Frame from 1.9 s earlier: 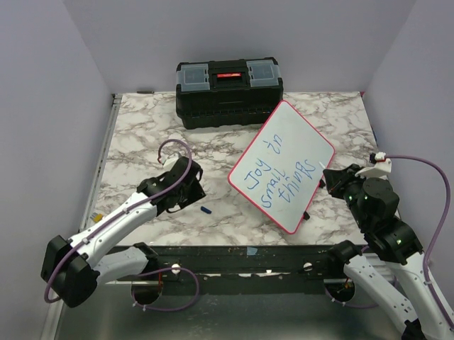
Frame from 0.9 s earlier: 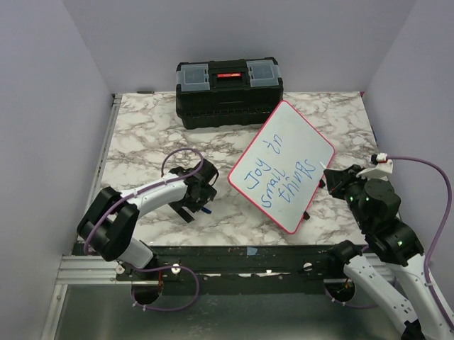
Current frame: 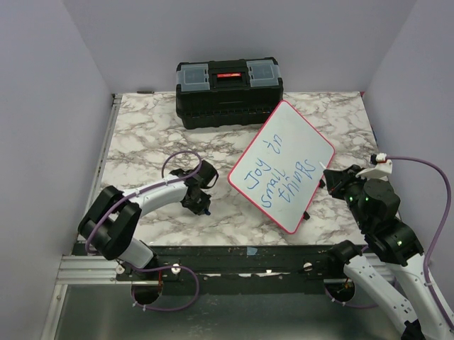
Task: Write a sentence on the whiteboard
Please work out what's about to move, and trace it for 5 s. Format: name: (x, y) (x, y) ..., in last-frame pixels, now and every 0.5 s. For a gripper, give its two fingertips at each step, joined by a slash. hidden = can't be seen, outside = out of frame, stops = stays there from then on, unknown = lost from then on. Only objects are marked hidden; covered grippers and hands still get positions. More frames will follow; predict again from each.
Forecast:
blue marker cap: (206, 211) (204, 211) (199, 205) (193, 196) (190, 184) (188, 170) (190, 165) (194, 169) stops
white marker pen: (330, 174) (326, 173) (303, 177) (283, 172) (265, 168) (240, 168) (224, 169) (214, 172) stops
robot's left gripper: (205, 212)/(206, 211) (205, 212)/(205, 211) (199, 202)/(200, 201) (190, 195)/(191, 194) (187, 177)/(187, 176) (187, 165)/(187, 164) (190, 167)/(190, 166) (194, 168)/(194, 166) stops
robot's right gripper: (327, 170)/(328, 171) (326, 170)/(327, 171) (299, 175)/(300, 175) (282, 174)/(282, 173) (273, 151)/(273, 151) (233, 165)/(233, 165) (218, 172)/(219, 171) (214, 171)/(215, 170) stops

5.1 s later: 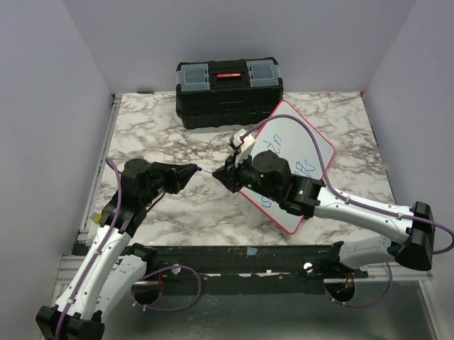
blue marker cap: (196, 168) (196, 167) (196, 168) (197, 169) (196, 168) (192, 166) (189, 163) (178, 153) (175, 151) (178, 153) (181, 154)
white marker pen: (214, 174) (214, 174) (214, 175) (214, 175) (213, 175) (208, 173) (205, 171) (194, 160) (191, 158) (194, 159) (197, 161)
robot's left gripper: (196, 167)/(196, 166) (195, 167)/(195, 165) (195, 167)/(195, 166) (197, 168)/(197, 167) (197, 168)/(197, 167) (193, 166)/(193, 165) (191, 164)/(191, 163) (183, 155)/(183, 154) (181, 152)/(181, 151) (191, 160)/(190, 156) (194, 163)/(192, 157)
robot's right gripper: (214, 172)/(215, 172) (214, 173)/(215, 172) (214, 173)/(215, 173) (212, 174)/(212, 173) (210, 172)/(211, 171) (204, 169)/(205, 168) (200, 166)/(201, 166) (189, 159)/(190, 159) (185, 155)/(186, 154) (188, 159)/(189, 158) (192, 161)/(193, 161)

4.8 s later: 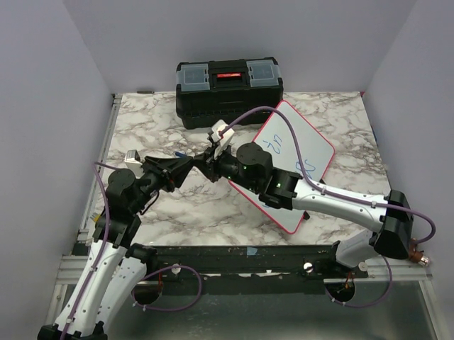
blue marker cap: (181, 154) (181, 154) (181, 155) (179, 159) (176, 163) (173, 166) (178, 174) (194, 186) (201, 189) (206, 192) (206, 192)
white marker pen: (196, 161) (197, 161) (197, 162) (197, 167) (196, 171) (193, 177) (192, 188) (200, 202) (205, 205) (210, 208) (210, 208)
robot's left gripper: (193, 161)/(192, 158) (193, 160)/(191, 153) (193, 157)/(192, 155) (191, 156)/(191, 156) (189, 160)/(189, 160) (184, 170)/(184, 170) (183, 179)/(183, 179) (199, 191)/(199, 191) (204, 198)/(204, 198) (194, 197)/(211, 194) (190, 181)/(207, 179)
robot's right gripper: (191, 161)/(192, 160) (193, 161)/(194, 160) (193, 161)/(194, 160) (185, 172)/(204, 154) (198, 165)/(220, 149) (224, 162)/(248, 149) (243, 167)/(269, 156) (254, 171)/(279, 162) (257, 171)/(282, 163) stops

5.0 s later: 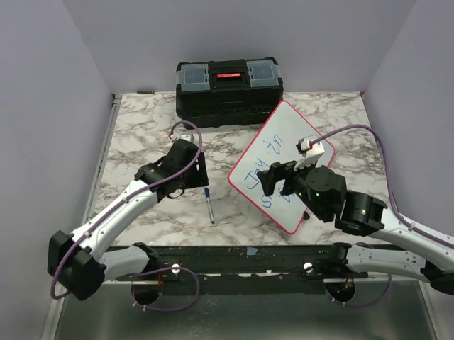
robot's left gripper: (190, 181)/(207, 180) (161, 169)/(181, 169) (137, 168)/(157, 164) (143, 156)/(163, 154) (137, 153)/(158, 150) (137, 152)/(161, 150) stops
robot's right gripper: (259, 171)/(285, 163) (280, 172)/(305, 166) (287, 180)/(311, 174) (292, 184)/(316, 179) stops

